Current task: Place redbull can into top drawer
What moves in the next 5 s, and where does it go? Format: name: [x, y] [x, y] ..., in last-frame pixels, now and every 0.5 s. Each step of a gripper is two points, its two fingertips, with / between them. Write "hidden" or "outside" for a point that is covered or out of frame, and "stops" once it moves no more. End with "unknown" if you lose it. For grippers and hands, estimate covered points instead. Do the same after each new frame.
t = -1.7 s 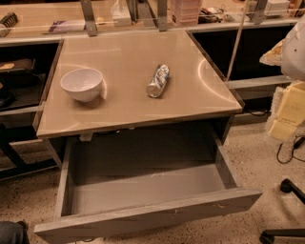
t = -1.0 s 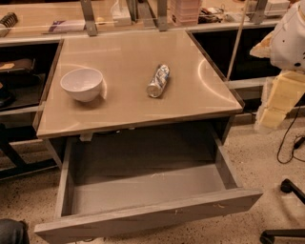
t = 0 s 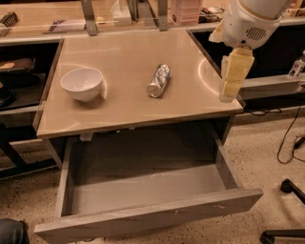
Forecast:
robot gripper with yellow fingers: [225, 101]/[210, 40] [211, 91]/[194, 35] [201, 87]/[181, 36] [193, 86]/[170, 39] [186, 85]/[161, 41] [181, 87]/[154, 44] [181, 91]/[152, 50] [181, 94]/[151, 54] [178, 92]/[148, 54] [173, 97]/[144, 58] [169, 102]/[140, 61]

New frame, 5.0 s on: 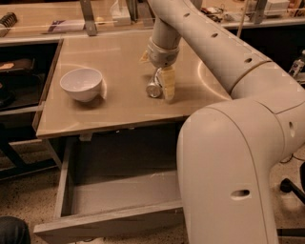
silver and blue Red Bull can: [158, 81] [160, 82] [162, 83] [163, 83] [163, 83] [164, 82] [164, 77] [162, 72] [160, 71] [161, 74] [163, 76]
robot gripper with yellow fingers: [169, 102]/[140, 61] [169, 103]/[142, 69] [168, 104]/[144, 77] [167, 104]/[147, 84] [164, 102]/[151, 90] [162, 100]/[150, 88] [159, 96]/[148, 84] [157, 92]/[145, 79] [155, 91]/[142, 78] [155, 96]/[142, 82] [156, 101]/[143, 85]

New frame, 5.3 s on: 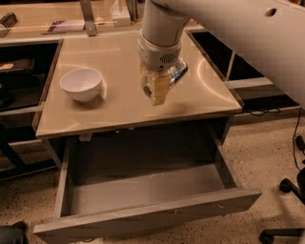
silver and blue Red Bull can: [165, 78] [175, 106] [176, 121] [174, 132] [170, 145] [167, 157] [163, 164] [161, 167] [159, 172] [150, 174] [146, 175]
robot gripper with yellow fingers: [157, 105]/[144, 88] [161, 136]/[151, 118] [161, 151]/[152, 132] [158, 162]/[149, 143] [154, 173]/[146, 155] [150, 184]/[143, 167] [145, 188]/[140, 172] [144, 189]/[139, 173] [141, 192]/[138, 176] [132, 193]/[130, 177] [129, 194]/[126, 178]

